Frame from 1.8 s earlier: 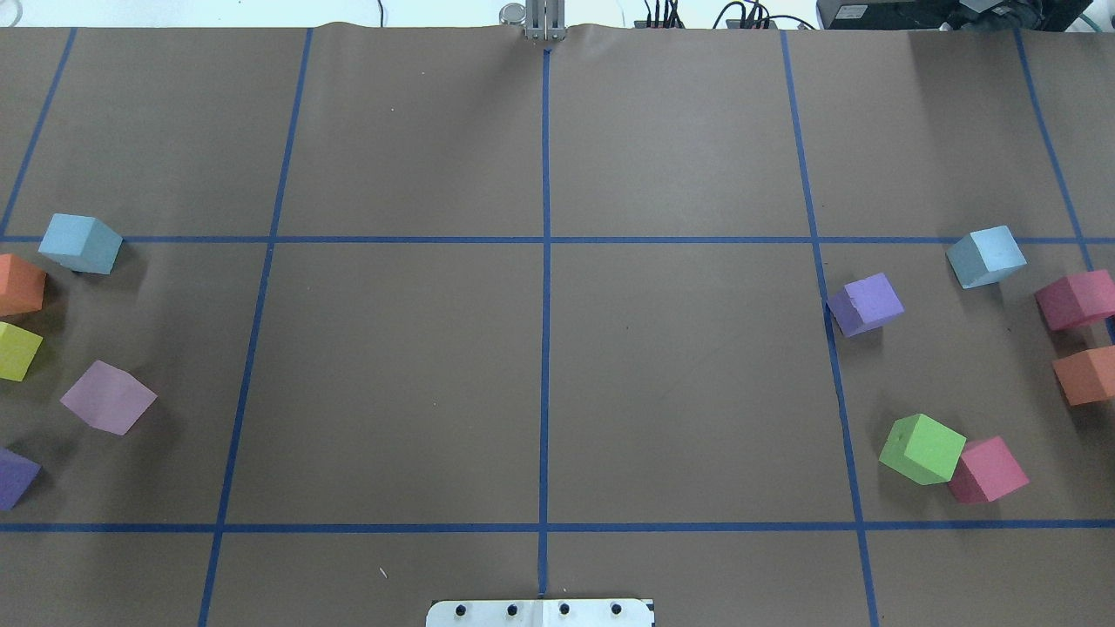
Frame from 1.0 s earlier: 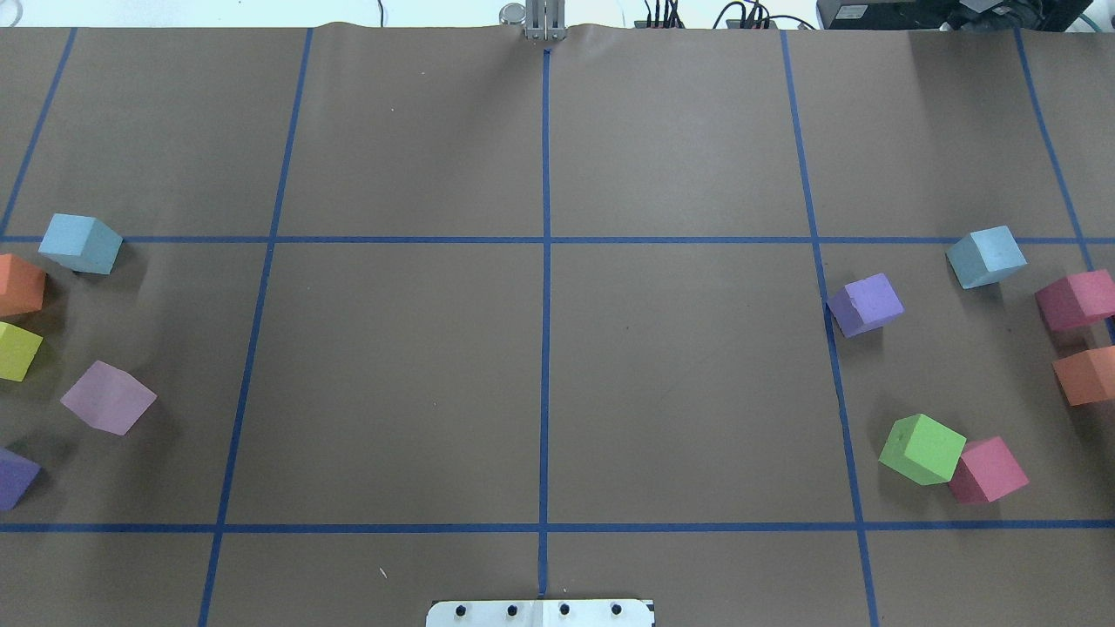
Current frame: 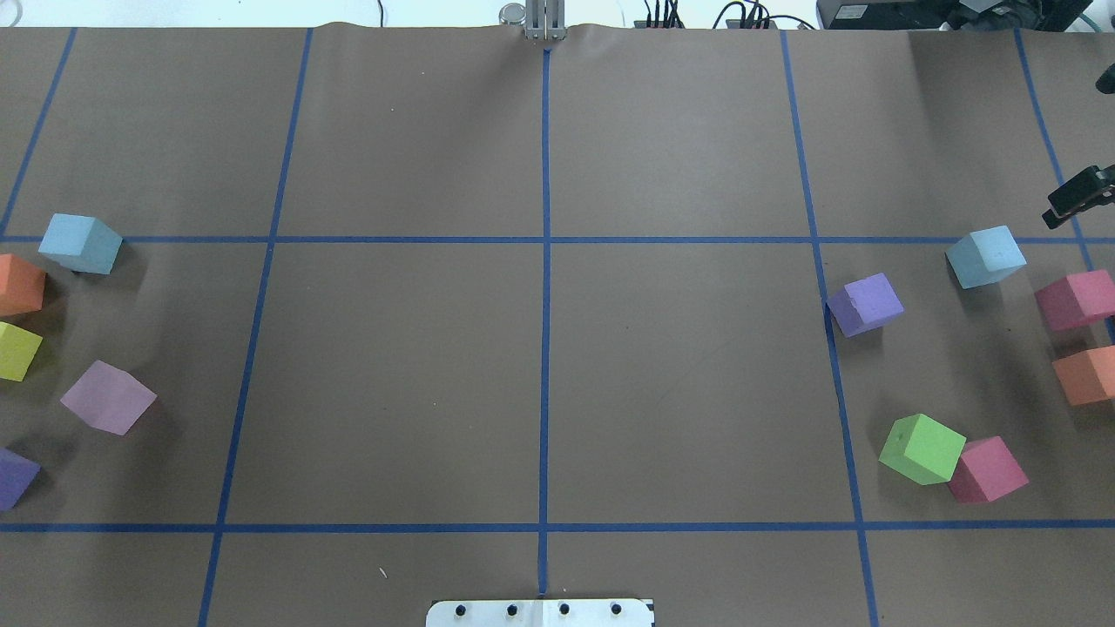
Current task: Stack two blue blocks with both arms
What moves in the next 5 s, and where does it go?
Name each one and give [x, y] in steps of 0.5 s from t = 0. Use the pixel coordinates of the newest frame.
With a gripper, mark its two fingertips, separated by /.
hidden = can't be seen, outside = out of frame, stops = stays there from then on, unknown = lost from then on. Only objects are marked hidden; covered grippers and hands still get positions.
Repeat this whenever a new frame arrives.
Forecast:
robot's right gripper: [1052, 221]/outside [1036, 222]/[1097, 206] [994, 219]/[1054, 207] [980, 235]/[1035, 221] [971, 248]/[1025, 234] [967, 260]/[1020, 245] [970, 271]/[1023, 256] [960, 271]/[1013, 255] [956, 267]/[1008, 250] [954, 264]/[1001, 248] [955, 257]/[987, 246]

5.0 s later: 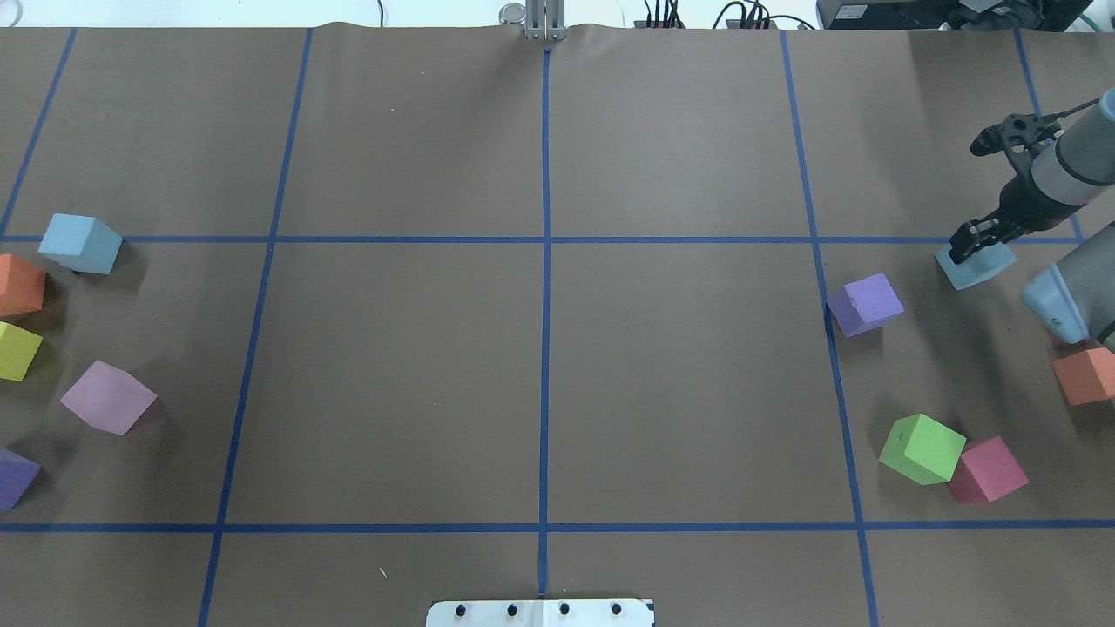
light blue block: [976, 260] [962, 246] [937, 183] [795, 178] [715, 228] [640, 282] [569, 328] [549, 329] stops
robot's right gripper: [955, 257]/[987, 246] [945, 246]/[974, 236] [918, 176]/[949, 169] [781, 160]/[818, 159] [642, 245]/[680, 246] [588, 306]/[624, 307] [552, 323]/[588, 325] [528, 321]/[564, 325] [521, 325]/[572, 329] [535, 284]/[600, 289] [701, 132]/[769, 131]

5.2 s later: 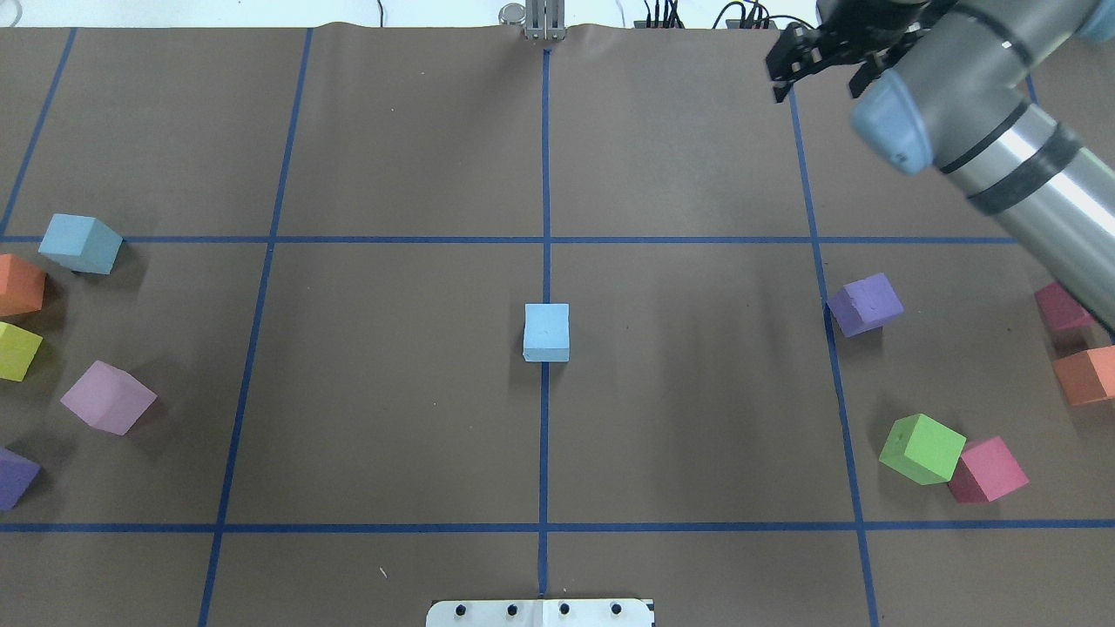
light blue block: [80, 244] [80, 244] [80, 244] [80, 244] [80, 244] [80, 244] [80, 244] [80, 244] [82, 243] [85, 242] [132, 208]
robot's left gripper: outside outside [15, 178]/[77, 184] [23, 203]/[85, 210] [40, 221]/[101, 229] [43, 227]/[105, 237] [44, 230]/[105, 241] [51, 234]/[109, 245] [64, 238]/[104, 246] [70, 237]/[107, 244] [115, 210]/[154, 214]
robot's right gripper: [783, 98]/[852, 92] [1032, 36]/[1107, 24] outside outside outside outside outside outside stops

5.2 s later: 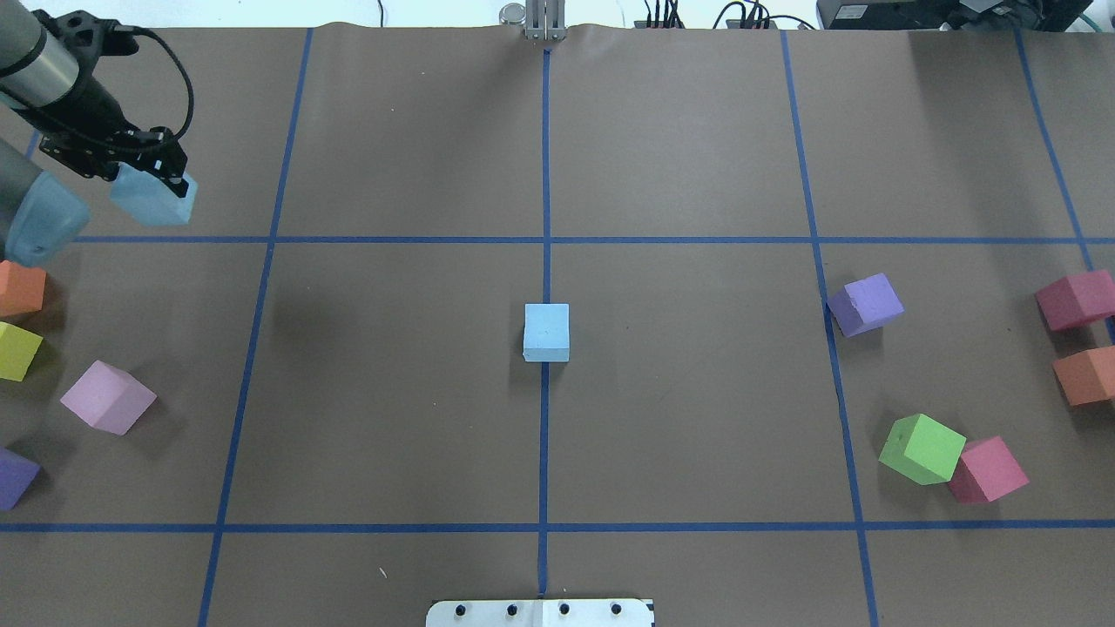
light blue block: [153, 193] [316, 238] [435, 282] [493, 285] [526, 288] [539, 295] [541, 300] [543, 306] stops
robot's left gripper: [144, 194]/[186, 194] [297, 235]/[342, 228] [414, 286]/[459, 275] [472, 283]/[516, 272] [506, 279]/[548, 269] [520, 298]/[562, 291] [518, 300]/[561, 297] [518, 305]/[561, 303] [524, 309]/[568, 308] stops

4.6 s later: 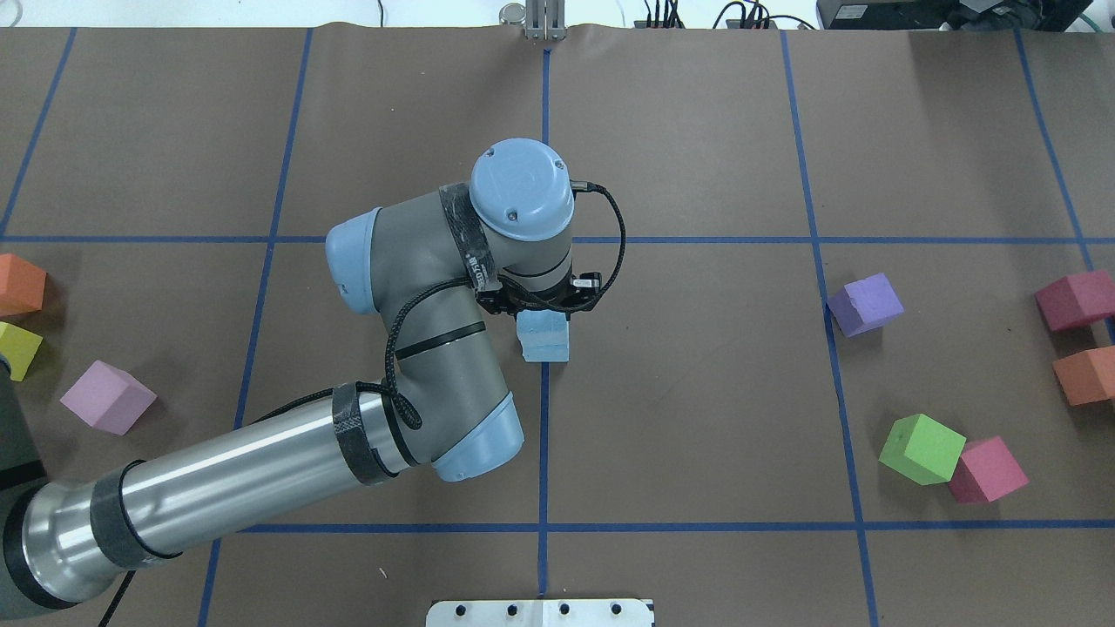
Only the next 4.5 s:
robot's left gripper: [521, 313]/[564, 313] [516, 313]/[570, 312] [518, 307]/[588, 305] [456, 227]/[533, 223] [242, 153]/[313, 165] [45, 172]/[110, 198] outside/[23, 211] outside outside outside

